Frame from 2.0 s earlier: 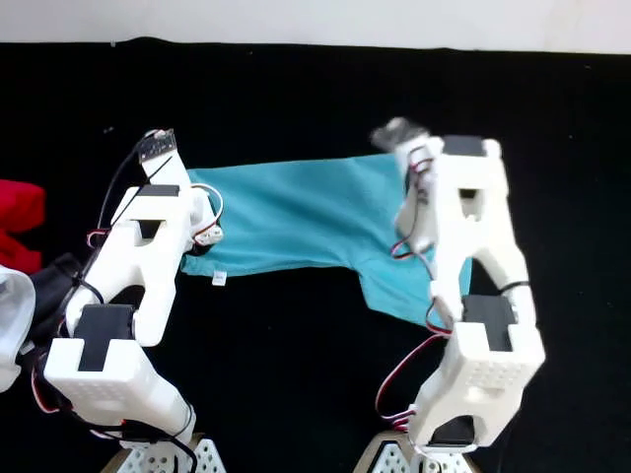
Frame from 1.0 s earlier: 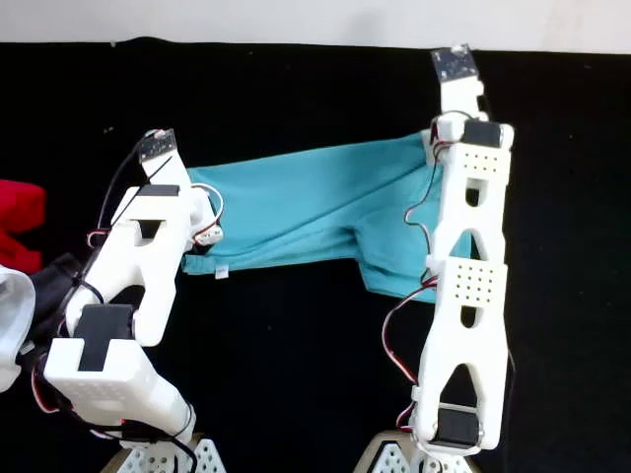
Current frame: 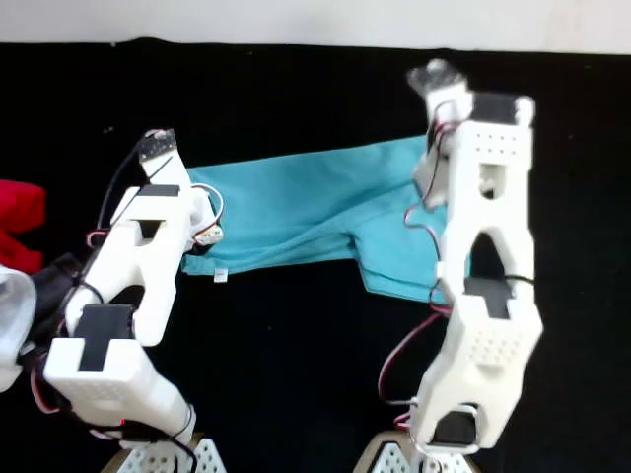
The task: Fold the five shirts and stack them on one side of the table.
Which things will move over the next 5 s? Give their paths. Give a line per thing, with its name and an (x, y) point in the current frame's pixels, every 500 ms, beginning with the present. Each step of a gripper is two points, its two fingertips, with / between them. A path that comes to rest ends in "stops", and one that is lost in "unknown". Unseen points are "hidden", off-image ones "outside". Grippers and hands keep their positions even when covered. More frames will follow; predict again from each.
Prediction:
teal shirt: (340, 212) (340, 212) (340, 212) (340, 212) (340, 212) (334, 206) (324, 195) stops
right gripper: (444, 199)/(460, 193) (450, 226)/(467, 220) (457, 253)/(474, 246) (427, 279)/(443, 270) (411, 287)/(422, 279) (427, 252)/(434, 247) (429, 207)/(436, 202) (420, 190)/(427, 186) (427, 186)/(436, 183) (435, 182)/(444, 180) (420, 180)/(432, 178)

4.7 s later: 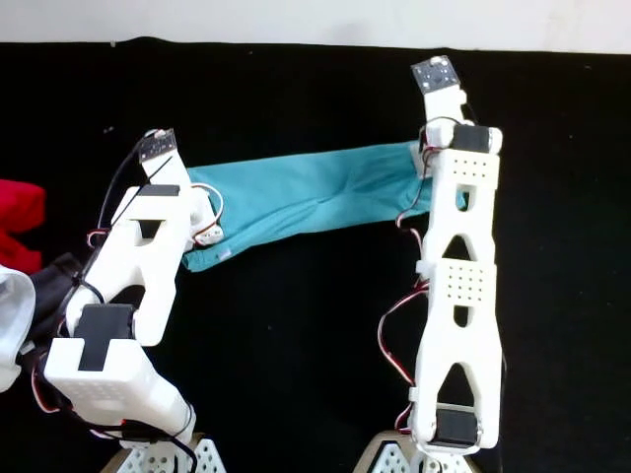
teal shirt: (322, 193) (322, 195) (322, 196) (322, 196) (322, 196) (321, 197) (320, 198) (320, 199) (317, 200) (313, 201) (308, 202)
left gripper: (191, 248)/(199, 250) (191, 248)/(199, 250) (191, 248)/(199, 250) (191, 248)/(199, 250) (186, 246)/(196, 248) (163, 236)/(181, 237) (164, 228)/(187, 228) (172, 220)/(198, 220) (170, 219)/(196, 219) (160, 223)/(186, 222) (150, 227)/(176, 224)
right gripper: (438, 180)/(448, 178) (408, 180)/(421, 177) (396, 178)/(411, 174) (447, 175)/(461, 171) (470, 188)/(484, 187) (501, 165)/(516, 164) (513, 217)/(528, 217) (520, 287)/(534, 289) (514, 324)/(526, 326) (498, 337)/(510, 339) (483, 351)/(494, 352)

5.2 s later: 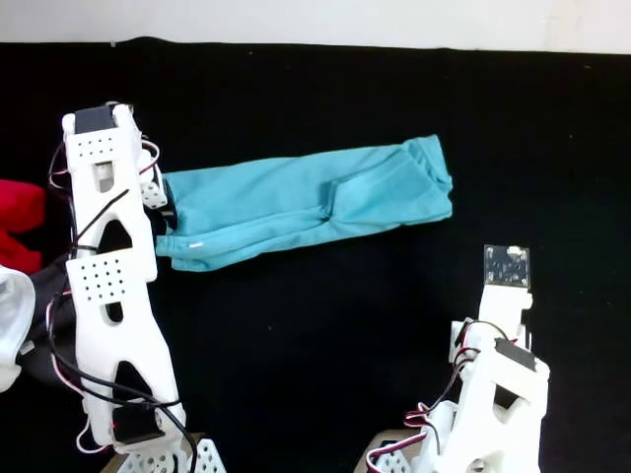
teal shirt: (306, 202) (306, 202) (306, 202) (306, 202) (267, 204) (268, 200) (311, 189) (321, 184) (321, 187) stops
left gripper: (146, 229)/(173, 226) (156, 226)/(182, 224) (166, 223)/(192, 222) (175, 221)/(201, 221) (142, 221)/(157, 220) (176, 198)/(184, 197) (287, 163)/(295, 166) (339, 170)/(348, 174) (352, 187)/(367, 194) (366, 204)/(385, 215) (318, 198)/(342, 207)

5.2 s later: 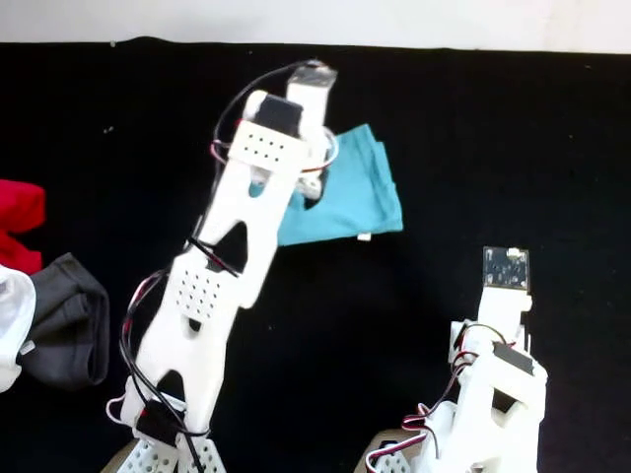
teal shirt: (321, 190) (321, 190) (321, 190) (321, 190) (321, 190) (321, 190) (322, 189) (324, 187) (325, 186) (424, 162) (519, 141)
left gripper: (286, 198)/(310, 206) (284, 201)/(307, 209) (194, 183)/(220, 182) (151, 183)/(174, 179) (183, 206)/(196, 206) (186, 210)/(197, 209) stops
right gripper: (476, 357)/(487, 358) (476, 357)/(487, 358) (476, 357)/(487, 358) (476, 357)/(487, 358) (469, 336)/(483, 336) (452, 285)/(473, 282) (430, 248)/(451, 245) (405, 221)/(420, 220) (381, 195)/(390, 194) (469, 178)/(477, 178) (557, 168)/(565, 168)

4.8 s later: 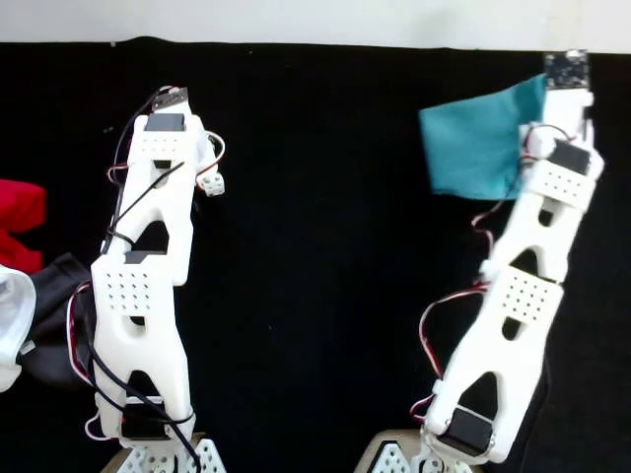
teal shirt: (498, 145) (516, 149) (515, 154) stops
red shirt: (14, 227) (14, 227) (14, 227) (14, 227) (14, 227) (14, 227) (14, 227) (14, 227) (14, 227) (13, 227) (27, 190)
right gripper: (539, 169)/(547, 169) (552, 173)/(568, 173) (548, 175)/(570, 174) (547, 144)/(571, 145) (409, 181)/(430, 176) (345, 262)/(359, 257) (337, 280)/(349, 276) stops

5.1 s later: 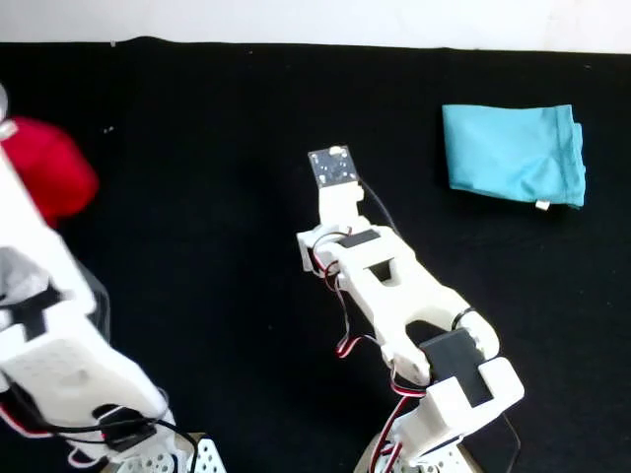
red shirt: (32, 177) (219, 126) (223, 175) (214, 179) (205, 182) (196, 185) (194, 185) (214, 179) (288, 162) (278, 162) (268, 163)
left gripper: outside (193, 75)/(201, 75) (177, 120)/(199, 122) (206, 150)/(230, 153) (235, 181)/(261, 185) (263, 211)/(292, 216) (260, 207)/(267, 210) (285, 145)/(293, 148) (302, 69)/(309, 72) (208, 109)/(215, 109) (113, 150)/(121, 147)
right gripper: (335, 276)/(347, 272) (335, 276)/(347, 272) (335, 276)/(347, 272) (344, 271)/(355, 269) (353, 265)/(364, 266) (362, 260)/(372, 263) stops

